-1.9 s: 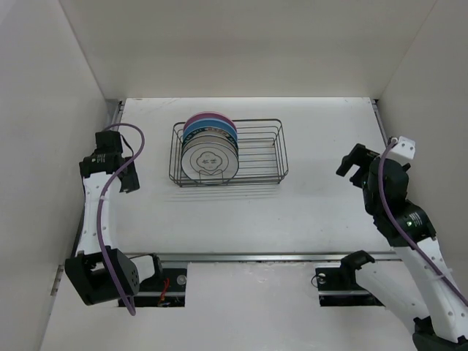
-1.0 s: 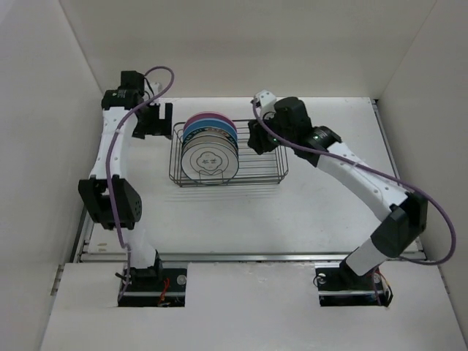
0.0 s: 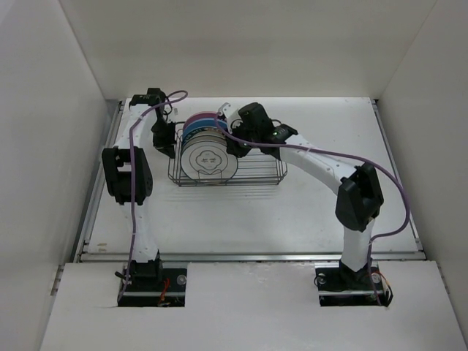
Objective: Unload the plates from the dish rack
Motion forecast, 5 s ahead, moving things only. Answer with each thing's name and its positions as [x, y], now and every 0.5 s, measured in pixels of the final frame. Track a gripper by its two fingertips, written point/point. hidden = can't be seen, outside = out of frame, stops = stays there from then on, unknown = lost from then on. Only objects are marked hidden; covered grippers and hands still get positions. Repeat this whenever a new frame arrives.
wire dish rack: [227, 152] [227, 152] [227, 152] [227, 152] [227, 152] [227, 152] [233, 146] stops
white plate with black line pattern: [209, 161] [259, 138] [307, 139] [315, 161] [316, 172] stops
orange sunburst plate: [209, 156] [209, 156] [209, 156] [209, 156] [209, 156] [209, 156] [215, 152] [220, 148] [227, 144] [236, 140] [281, 152]
robot's left gripper: [173, 157]/[175, 157] [172, 157]/[175, 157] [156, 148]/[179, 146] [153, 125]/[172, 129] [184, 131]/[199, 144] [192, 137]/[203, 149] [197, 142]/[198, 144] [194, 135]/[196, 137] [204, 135]/[206, 136] [207, 139]/[212, 141] [169, 130]/[196, 135]
robot's right gripper: [228, 150]/[229, 149] [246, 115]/[246, 115] [336, 145]/[337, 145] [340, 178]/[340, 178] [337, 180]/[338, 182] [340, 170]/[349, 182] [328, 153]/[343, 160] [277, 152]/[295, 145] [256, 143]/[272, 133] [260, 140]/[260, 140] [335, 127]/[335, 127]

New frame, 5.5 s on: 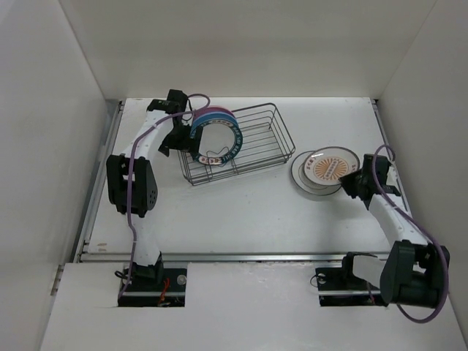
orange sunburst plate: [331, 166] [324, 170] [318, 171] [317, 172] [317, 172] [317, 172] [317, 172] hidden hidden hidden hidden
white plate with green rim: [216, 142] [215, 141] [214, 139] [214, 137] [212, 135] [229, 110] [313, 149] [321, 167] stops
robot's left gripper: [169, 155]/[195, 159] [180, 157]/[182, 157] [174, 148]/[176, 148] [173, 144]/[176, 145] [172, 145]/[174, 146] [173, 152]/[175, 152] [167, 160]/[174, 160] [157, 148]/[181, 149] [185, 123]/[203, 136] [193, 120]/[204, 128] [194, 123]/[196, 124]
robot's right gripper: [340, 179]/[342, 183] [330, 179]/[339, 194] [296, 151]/[313, 153] [232, 133]/[243, 128] [233, 133]/[233, 133] [256, 112]/[256, 112] [336, 162]/[336, 162] [327, 181]/[333, 196] [321, 178]/[330, 194] [326, 176]/[337, 191] [327, 176]/[338, 191]

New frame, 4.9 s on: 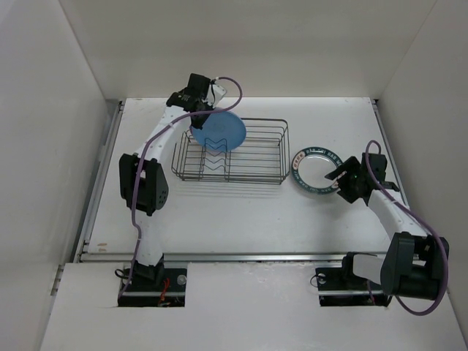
blue plate: [219, 131] [219, 128] [215, 130] [215, 131] [223, 118] [236, 139] [235, 196] [226, 215] stops
robot's left gripper: [195, 122]/[197, 124] [192, 123]/[194, 124] [189, 119]/[191, 120] [190, 121]/[192, 123] [196, 106]/[198, 108] [202, 108]/[204, 110] [216, 190]/[217, 192] [210, 192]/[212, 195] [210, 174]/[219, 188] [178, 139]/[194, 149] [169, 152]/[181, 154]
robot's right gripper: [327, 176]/[338, 191] [328, 174]/[340, 189] [329, 172]/[341, 186] [329, 172]/[342, 186] [330, 171]/[342, 185] [331, 170]/[343, 184] [331, 170]/[343, 183] [314, 164]/[329, 174] [297, 143]/[315, 148] [245, 110]/[262, 107] [224, 120]/[229, 118]

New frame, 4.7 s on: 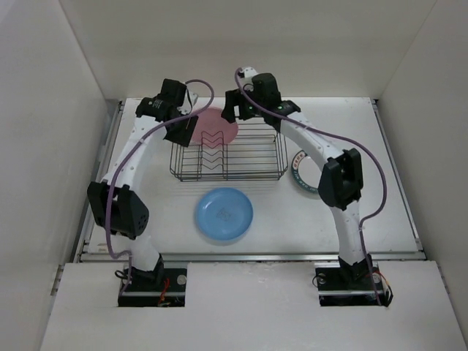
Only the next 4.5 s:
wire dish rack: [230, 148] [227, 153] [229, 157] [232, 158] [225, 154] [222, 153] stops
pink plate: [211, 127] [212, 127] [217, 129] [221, 128] [211, 123] [199, 111] [212, 126] [218, 201] [224, 212] [224, 214]
robot's left gripper: [166, 138]/[184, 144] [168, 152]/[173, 153] [173, 157]/[177, 157] [179, 157]/[183, 157] [169, 150]/[173, 149] [173, 156]/[176, 155] [173, 156]/[176, 155] [172, 156]/[175, 155] [172, 156]/[174, 155] [164, 152]/[174, 150]
robot's right gripper: [223, 115]/[240, 109] [233, 117]/[233, 117] [238, 118]/[238, 118] [244, 119]/[245, 119] [229, 111]/[230, 111] [221, 92]/[221, 92] [239, 98]/[239, 98] [243, 193]/[243, 193] [237, 197]/[249, 190] [268, 138]/[295, 133]

